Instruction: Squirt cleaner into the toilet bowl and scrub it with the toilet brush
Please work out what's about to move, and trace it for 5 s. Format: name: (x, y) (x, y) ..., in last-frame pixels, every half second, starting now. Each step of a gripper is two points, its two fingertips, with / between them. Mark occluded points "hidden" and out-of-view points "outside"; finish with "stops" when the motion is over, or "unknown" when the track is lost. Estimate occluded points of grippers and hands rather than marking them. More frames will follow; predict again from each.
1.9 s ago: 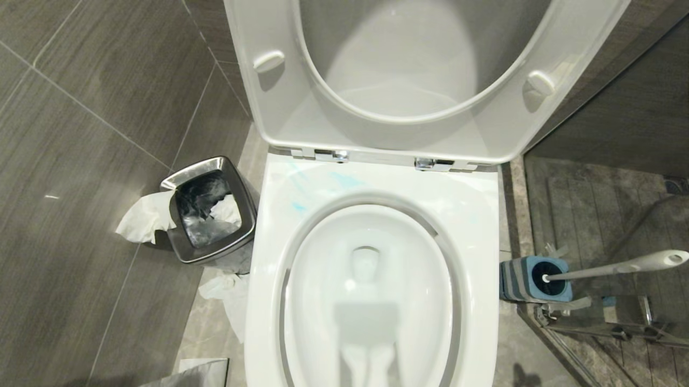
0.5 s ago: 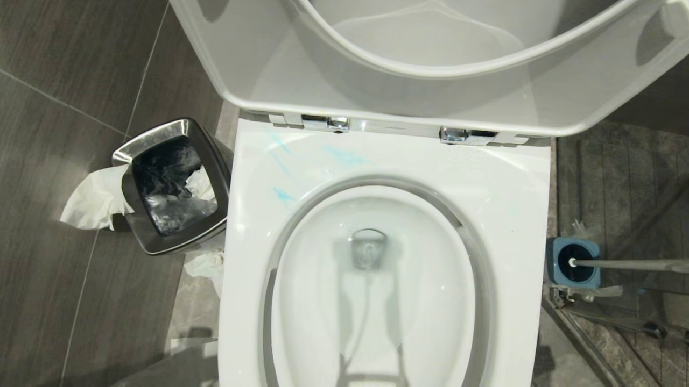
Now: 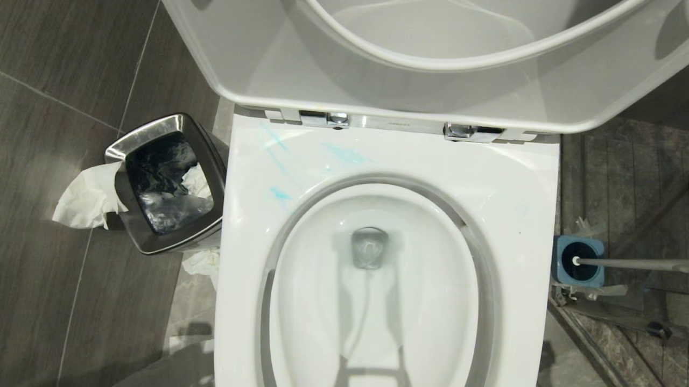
robot's right gripper: outside outside (644, 310)/(645, 310) (599, 276)/(600, 276) (563, 255)/(564, 255) (535, 245)/(536, 245) (515, 229)/(537, 225) (492, 217)/(520, 208) (478, 207)/(510, 196) (463, 192)/(496, 180) (450, 187)/(483, 172)

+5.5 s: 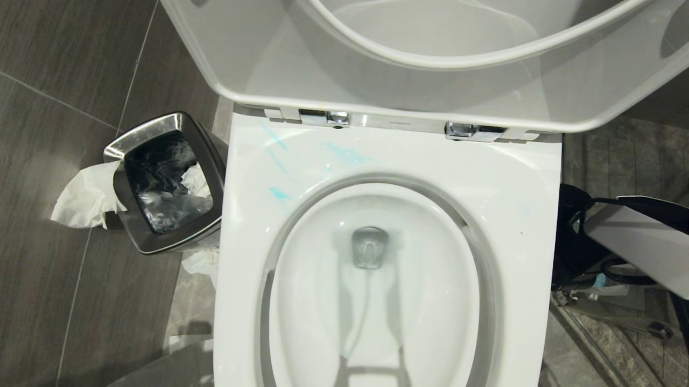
white cleaner bottle with orange cap: hidden hidden hidden hidden hidden hidden hidden hidden hidden (573, 163) (594, 173)
robot's right gripper: (452, 182)/(486, 167) (452, 171)/(487, 156) (451, 160)/(487, 145) (445, 161)/(480, 146) (445, 159)/(481, 143) (454, 154)/(474, 146) (462, 147)/(480, 141) (480, 136)/(500, 133) (505, 132)/(527, 130) (531, 142)/(556, 142) (602, 154)/(633, 156)

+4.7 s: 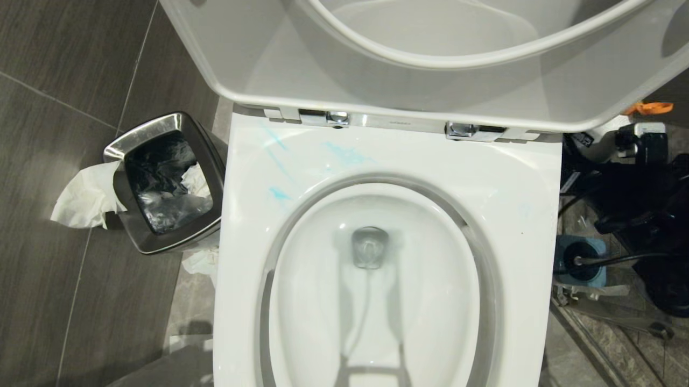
white cleaner bottle with orange cap: (573, 163) (612, 181) (645, 180) (668, 167) (677, 188) (682, 214) (685, 227) (685, 224) (685, 222) (686, 223) (670, 188)
robot's right gripper: (556, 148)/(584, 149) (625, 165)/(656, 167) (646, 160)/(681, 158) outside outside outside outside outside outside outside outside

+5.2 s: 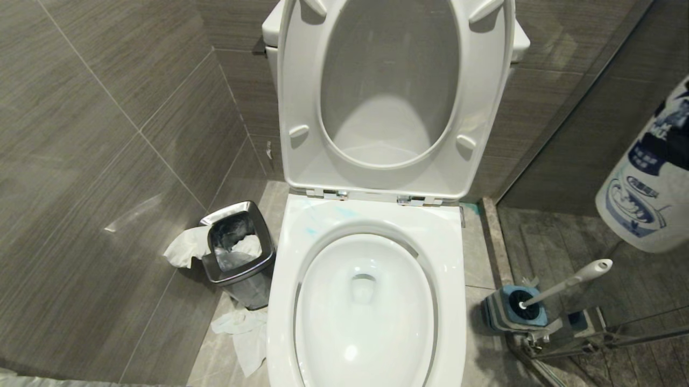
white cleaner bottle with orange cap: (662, 170) (600, 178) (539, 187) (502, 195) (491, 196) (479, 192) (472, 186) (463, 185) (459, 189) (460, 197) (465, 205)
robot's right gripper: (675, 130)/outside (534, 156)/(575, 139) (489, 193)/(522, 168) (488, 205)/(511, 174) (484, 209)/(494, 175) (468, 203)/(471, 170) (465, 191)/(461, 160) (455, 197)/(446, 167) (452, 200)/(442, 169) (449, 206)/(447, 175) (447, 216)/(454, 185)

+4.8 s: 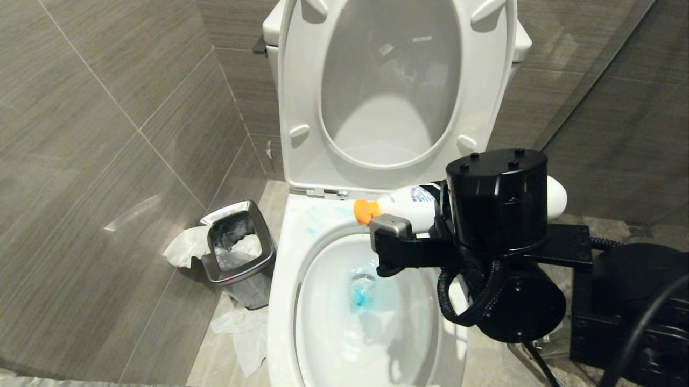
white cleaner bottle with orange cap: (461, 204) (472, 206) (474, 209) (489, 173) (558, 156) (581, 157) (596, 160) (609, 164) (588, 171) (567, 174) (548, 178)
robot's right gripper: (449, 212)/(451, 181) (447, 215)/(463, 186) (447, 206)/(468, 178) (462, 179)/(494, 157) (528, 155)/(561, 147) (606, 142)/(636, 143) (602, 157)/(631, 158) (589, 157)/(617, 154) (570, 158)/(597, 155) (553, 166)/(578, 163) (532, 171)/(554, 169)

